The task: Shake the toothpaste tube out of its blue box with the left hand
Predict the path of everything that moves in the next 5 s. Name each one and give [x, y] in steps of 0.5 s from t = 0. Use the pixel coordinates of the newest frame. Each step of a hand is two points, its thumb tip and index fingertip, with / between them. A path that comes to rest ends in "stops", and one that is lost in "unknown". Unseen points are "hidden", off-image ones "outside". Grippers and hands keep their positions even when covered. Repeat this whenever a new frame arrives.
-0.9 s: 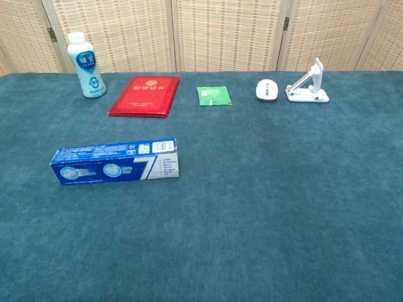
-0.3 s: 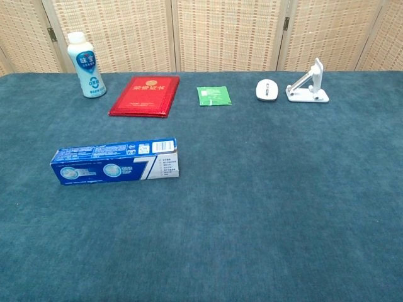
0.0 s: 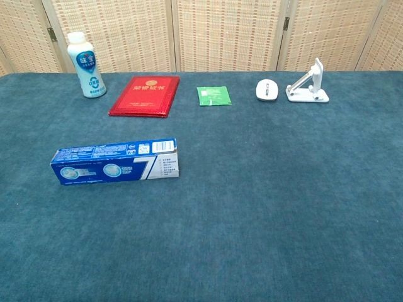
blue toothpaste box: [116, 162] [116, 162] [116, 162] [116, 161] [116, 161] [117, 162] [118, 159] [98, 146] [85, 123] [67, 93] [58, 46]
blue and white toothpaste tube: hidden hidden hidden hidden hidden hidden hidden hidden [100, 129] [102, 122] [116, 111]
left robot hand: outside [9, 174]/[26, 128] [43, 180]/[59, 138] [55, 175]/[68, 139] [64, 171]/[74, 141] [71, 171]/[78, 146] [74, 168]/[78, 146] [51, 147]/[57, 124] [38, 114]/[51, 91] [18, 73]/[40, 51] outside

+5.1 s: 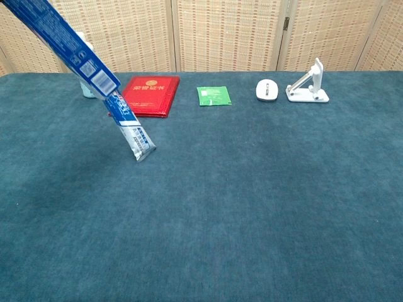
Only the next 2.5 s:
blue toothpaste box: [57, 36] [55, 26] [101, 88] [114, 135] [94, 164] [93, 168]
blue and white toothpaste tube: [119, 109] [124, 130] [124, 130] hidden [124, 130] [124, 130]
left robot hand: outside outside [53, 73]/[64, 43] [89, 123]/[101, 90] [51, 145]/[85, 81] [9, 159]/[47, 91]

